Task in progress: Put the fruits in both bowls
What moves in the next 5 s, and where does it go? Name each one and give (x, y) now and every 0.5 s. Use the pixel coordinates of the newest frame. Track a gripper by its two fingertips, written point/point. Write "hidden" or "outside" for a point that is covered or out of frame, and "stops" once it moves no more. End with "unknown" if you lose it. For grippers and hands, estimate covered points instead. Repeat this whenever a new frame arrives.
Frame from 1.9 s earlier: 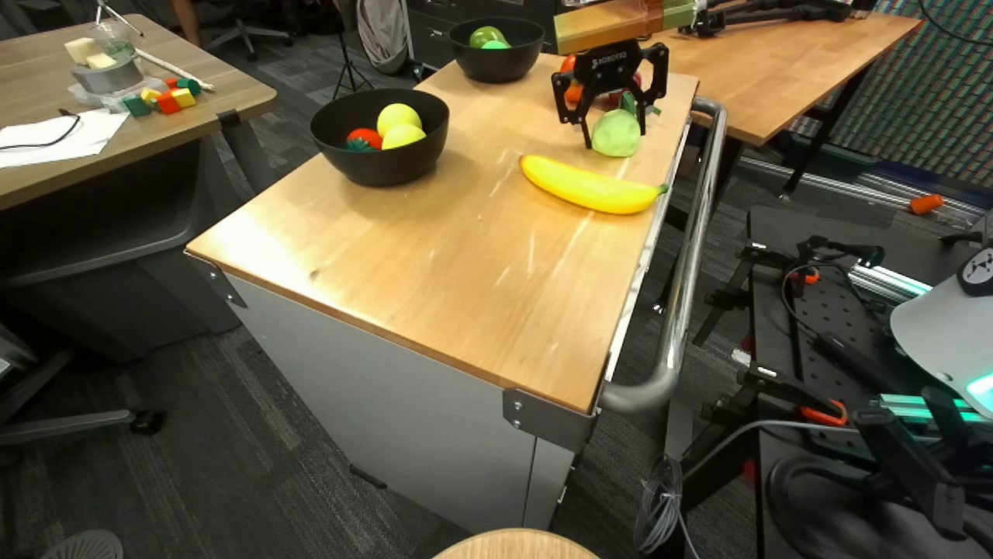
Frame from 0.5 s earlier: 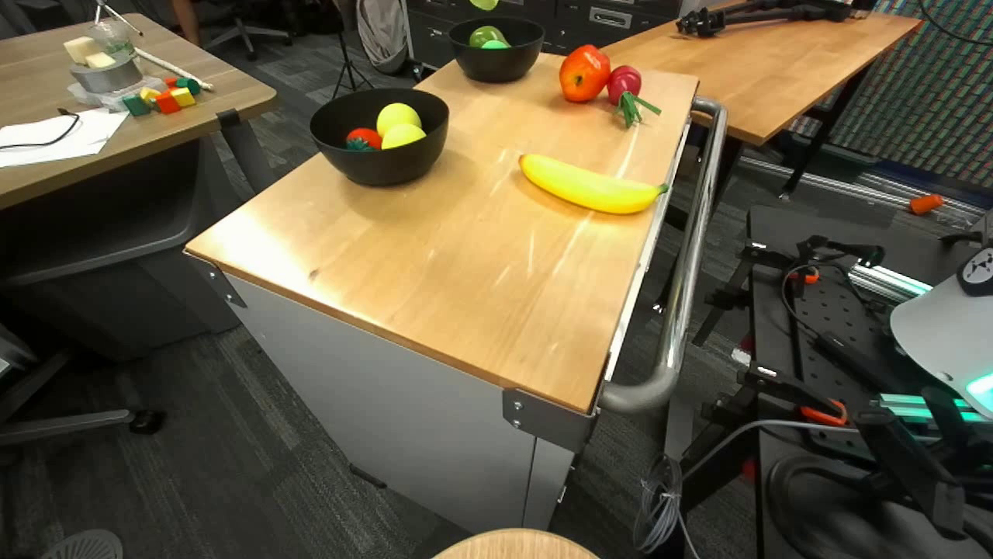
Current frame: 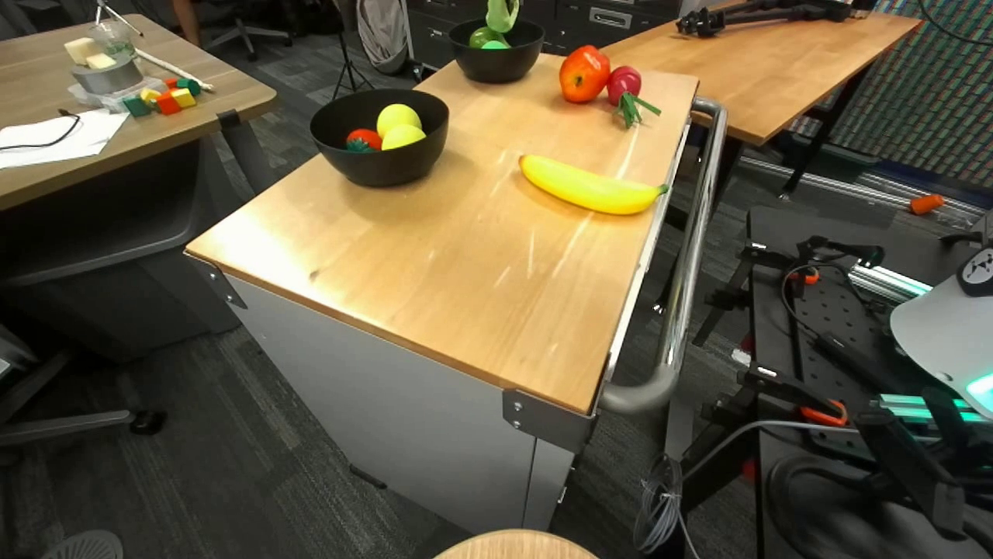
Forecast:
pale green cabbage: (501, 11) (519, 27) (520, 32) (521, 37) stops
red-orange apple: (583, 75) (583, 75) (583, 75) (583, 75) (584, 75) (585, 75) (586, 75) (591, 73) (599, 69) (603, 64) (608, 64)
gripper: (509, 12)/(496, 10) outside outside outside outside outside/(559, 4) (632, 44)/(574, 52) (629, 64)/(575, 68) (625, 65)/(572, 68) (623, 73)/(577, 76) (634, 73)/(583, 78)

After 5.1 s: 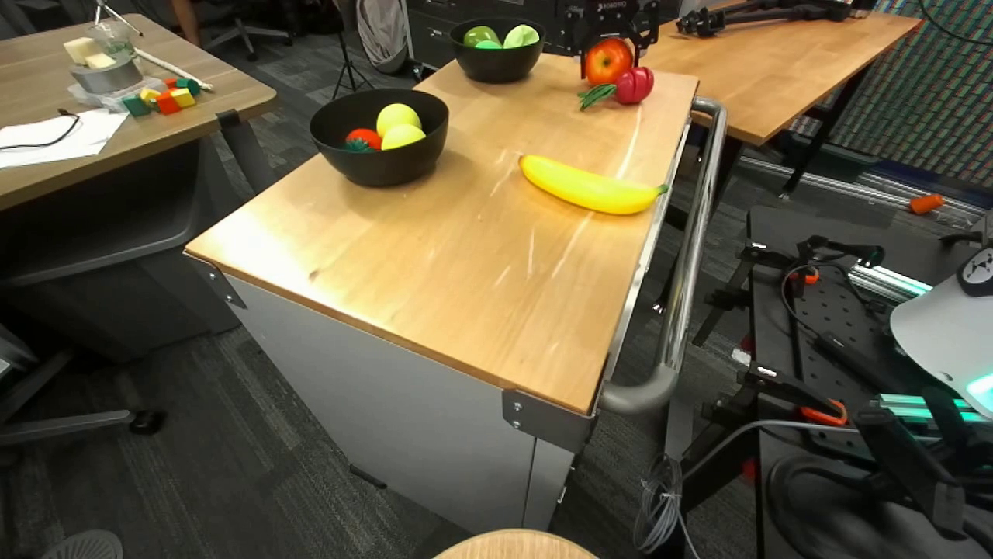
red-orange apple: (608, 64) (604, 57) (535, 7) (463, 23) (428, 44) (402, 60) (377, 76) (358, 90) stops
gripper: (634, 74)/(586, 79) (629, 69)/(586, 73) (564, 1)/(513, 3) (488, 32)/(431, 40) (454, 57)/(403, 72) (408, 75)/(357, 90) (404, 86)/(343, 103) outside outside outside outside

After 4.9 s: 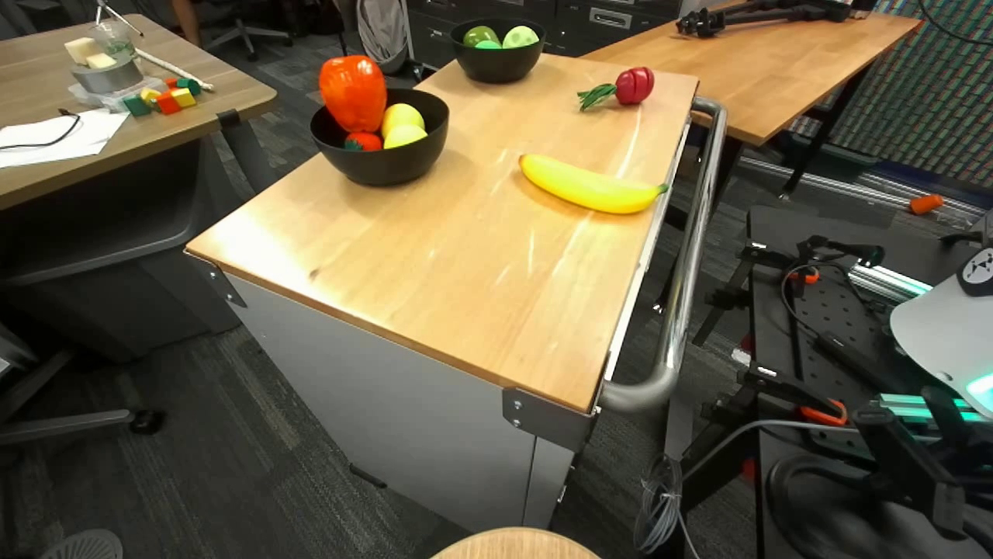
yellow banana: (591, 186) (591, 186) (591, 186) (591, 186) (591, 186) (591, 186) (591, 186) (591, 186) (590, 188) (547, 101) (496, 32)
gripper: outside outside (608, 4)/(591, 43) (639, 65)/(629, 117) (609, 97)/(600, 142) (605, 64)/(603, 108) (591, 94)/(587, 141) (593, 145)/(587, 190) (600, 194)/(593, 217) (545, 113)/(537, 131) (499, 43)/(485, 60)

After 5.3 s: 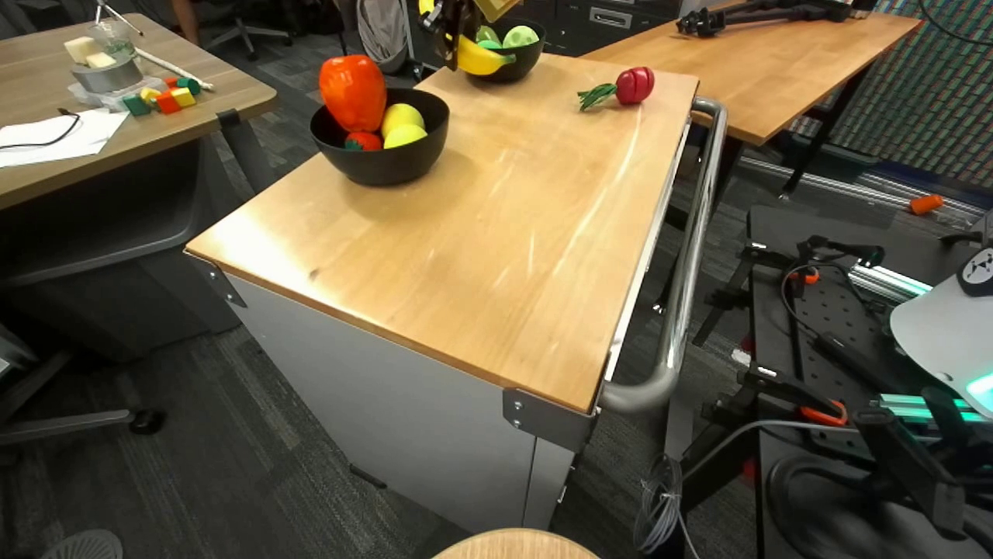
yellow banana: (459, 43) (464, 4) (485, 6) (509, 15) (507, 30) (496, 35) stops
gripper: (467, 53)/(451, 68) outside/(434, 12) outside/(464, 0) (509, 12)/(490, 24) (516, 23)/(489, 41) (504, 16)/(452, 31) (550, 47)/(487, 39) (577, 59)/(518, 60) (647, 20)/(598, 53) (668, 25)/(620, 54) (644, 52)/(598, 74)

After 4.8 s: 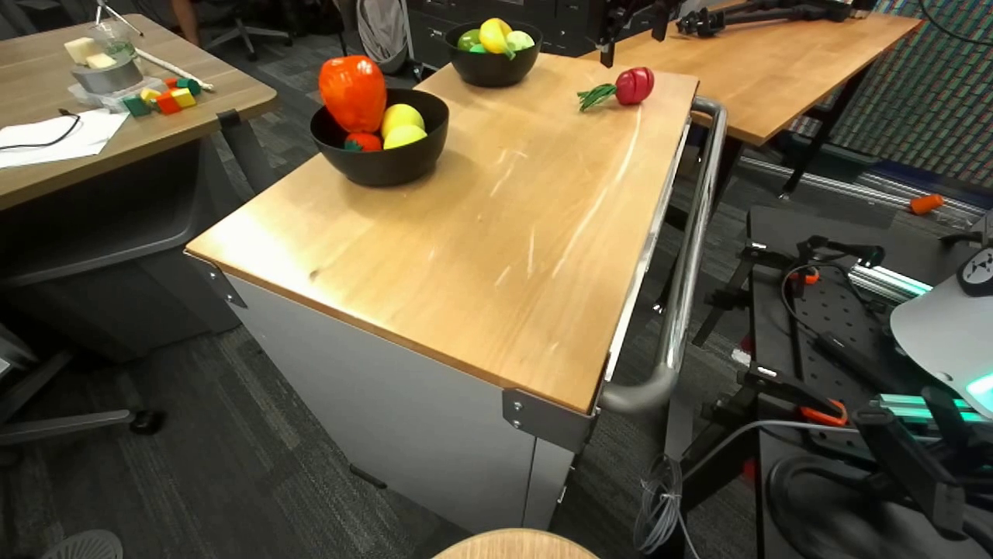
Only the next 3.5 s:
red radish with green leaves: (624, 88) (629, 90) (629, 90) (581, 57) (466, 24) (366, 32) (366, 80) (366, 106)
gripper: (654, 40)/(607, 65) (648, 72)/(604, 92) (649, 96)/(616, 110) (606, 72)/(574, 85) outside/(436, 7) (373, 56)/(329, 69) (381, 106)/(339, 119) (422, 87)/(366, 111)

